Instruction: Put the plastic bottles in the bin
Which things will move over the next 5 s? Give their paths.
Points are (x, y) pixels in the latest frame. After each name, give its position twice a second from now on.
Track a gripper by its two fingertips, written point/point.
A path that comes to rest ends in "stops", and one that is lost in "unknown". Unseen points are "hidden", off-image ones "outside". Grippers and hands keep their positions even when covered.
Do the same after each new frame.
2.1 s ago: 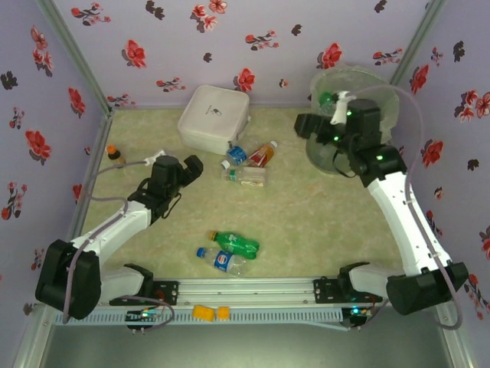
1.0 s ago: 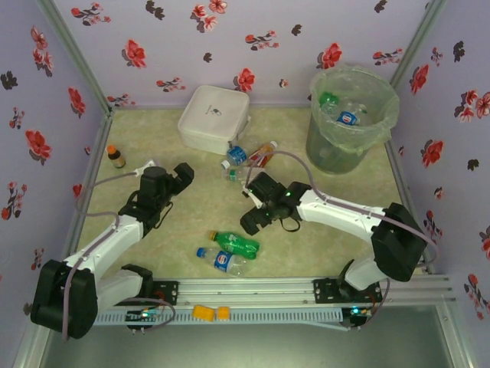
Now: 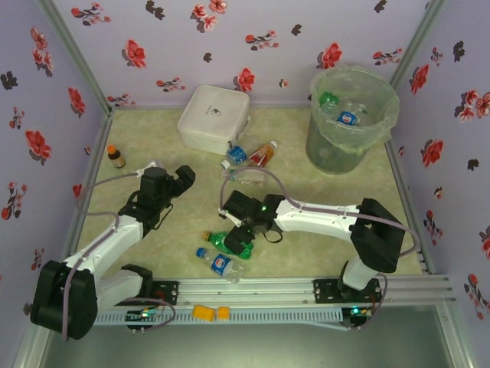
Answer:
green bottle with yellow cap: (230, 245) (230, 243) (229, 237) (230, 231) (235, 207) (280, 134) (340, 72) (345, 99) (349, 109) hidden hidden
robot's left gripper: (170, 186)/(188, 171) (170, 186)/(189, 171) (170, 187)/(189, 172) (170, 187)/(188, 172) (169, 186)/(188, 171) (170, 186)/(189, 171) (172, 185)/(192, 172) (178, 181)/(200, 172) (179, 182)/(202, 173) (180, 177)/(203, 168) (177, 184)/(204, 179)
robot's right gripper: (234, 243)/(251, 221) (230, 239)/(246, 216) (229, 245)/(242, 222) (229, 240)/(239, 221) (230, 217)/(238, 206) (269, 139)/(281, 135) (332, 77)/(348, 79) (344, 100)/(359, 103) (332, 100)/(361, 107) (322, 93)/(353, 99) (273, 145)/(302, 142)

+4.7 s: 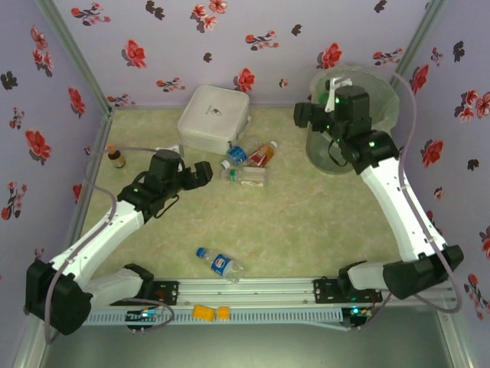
clear Pepsi bottle with blue cap: (220, 265) (220, 265) (220, 265) (221, 265) (220, 267) (218, 268) (224, 232) (247, 172) (286, 124) (324, 94) (339, 109)
robot's left gripper: (181, 175)/(207, 168) (177, 201)/(204, 195) (192, 251)/(218, 242) (204, 261)/(230, 251) (206, 259)/(228, 250) (207, 257)/(221, 251) (215, 222)/(226, 216) (237, 156)/(248, 150) (295, 72)/(307, 69) (313, 70)/(323, 69) (318, 82)/(338, 81)
robot's right gripper: (302, 107)/(334, 108) (260, 171)/(287, 167) (258, 190)/(285, 186) (267, 191)/(294, 189) (274, 189)/(302, 187) (283, 191)/(312, 190) (283, 193)/(312, 191) (299, 200)/(327, 202) (302, 201)/(328, 206) stops

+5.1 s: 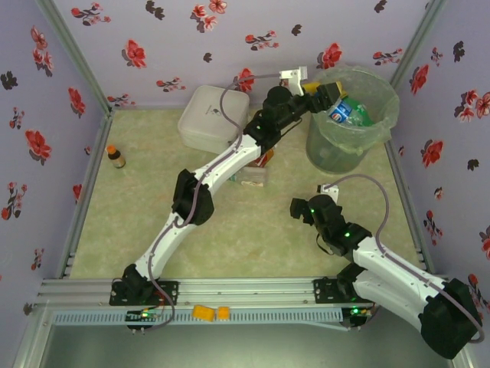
clear square bottle with green neck band: (246, 176) (246, 176) (246, 176) (246, 176) (244, 179) (243, 182) (242, 185) (241, 185) (243, 173) (264, 149) (309, 116)
robot's left gripper: (318, 84)/(337, 83) (290, 84)/(310, 84) (230, 119)/(249, 116) (170, 160)/(188, 149) (160, 170)/(177, 157) (160, 170)/(177, 156) (154, 173)/(171, 159) (149, 175)/(166, 160) (148, 175)/(165, 161) (152, 167)/(168, 152) (172, 170)/(188, 157)
robot's right gripper: (298, 201)/(325, 206) (292, 195)/(318, 199) (257, 185)/(281, 180) (241, 178)/(262, 167) (236, 192)/(255, 177) (235, 204)/(254, 188) (235, 201)/(253, 185) (235, 197)/(249, 183) (238, 191)/(248, 182) (253, 162)/(266, 153) (300, 129)/(317, 125)

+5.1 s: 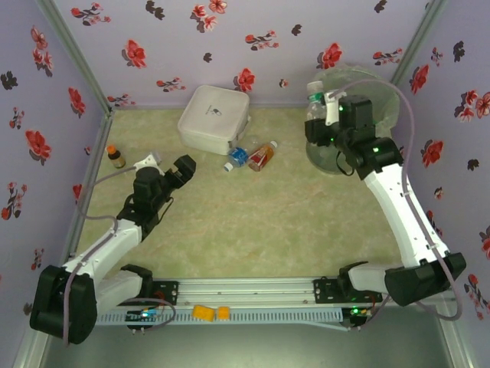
clear square bottle with green neck band: (318, 110) (366, 84) (363, 89) (357, 89) (354, 89) stops
amber tea bottle with red label: (262, 156) (262, 156) (262, 156) (262, 156) (262, 156) (262, 156) (263, 156) (263, 156) (266, 158) (271, 162) (278, 166)
robot's left gripper: (174, 171)/(191, 158) (185, 174)/(202, 162) (187, 175)/(204, 162) (187, 173)/(204, 161) (183, 173)/(201, 161) (155, 168)/(173, 154) (144, 179)/(162, 164) (144, 181)/(165, 168) (148, 178)/(168, 165) (149, 175)/(168, 162) (149, 175)/(168, 161)
robot's right gripper: (311, 124)/(328, 121) (357, 96)/(375, 98) (364, 103)/(381, 105) (357, 99)/(389, 102) (344, 91)/(376, 96) (273, 142)/(300, 145) (249, 158)/(273, 164) (249, 152)/(270, 158) (257, 154)/(274, 159) (261, 157)/(275, 161) (272, 177)/(288, 180)

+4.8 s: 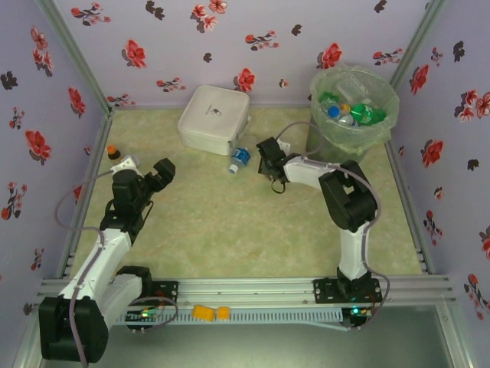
amber tea bottle with red label: (276, 165) (280, 168) (284, 172) hidden hidden hidden hidden hidden (380, 111) stops
robot's left gripper: (149, 175)/(168, 161) (149, 175)/(167, 161) (150, 175)/(168, 160) (151, 175)/(168, 160) (154, 176)/(171, 161) (155, 175)/(172, 161) (156, 172)/(174, 158) (159, 171)/(176, 158) (163, 171)/(182, 160) (164, 171)/(183, 161) (164, 178)/(183, 169)
robot's right gripper: (267, 166)/(282, 170) (274, 186)/(290, 189) (274, 184)/(289, 186) (266, 136)/(283, 136) (328, 92)/(348, 94) (363, 101)/(383, 104) (356, 107)/(383, 112) (355, 94)/(389, 102) (286, 132)/(316, 134) (238, 167)/(265, 168) (225, 157)/(250, 159)

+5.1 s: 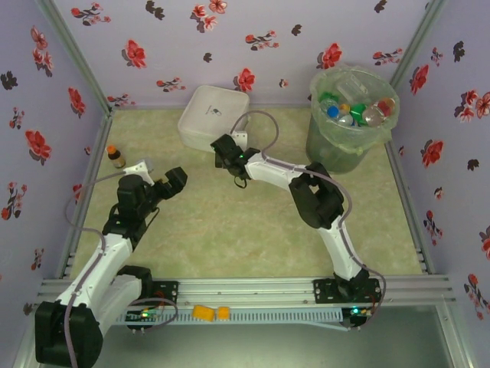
blue-label water bottle with white cap: hidden (251, 156) (266, 142) (290, 118) (314, 94) (351, 81) (360, 93) (361, 98) stops
robot's left gripper: (164, 179)/(183, 170) (164, 180)/(183, 170) (164, 180)/(183, 170) (164, 180)/(183, 170) (171, 177)/(191, 168) (192, 170)/(212, 165) (193, 173)/(214, 169) (191, 172)/(212, 168) (172, 162)/(195, 156) (147, 170)/(173, 161) (125, 176)/(153, 169)
robot's right gripper: (226, 156)/(251, 157) (241, 155)/(260, 158) (247, 159)/(262, 161) (249, 143)/(265, 144) (295, 103)/(315, 104) (342, 83)/(361, 88) (338, 91)/(364, 99) (348, 79)/(379, 90) (294, 141)/(322, 139) (311, 183)/(339, 183) (329, 175)/(356, 180)

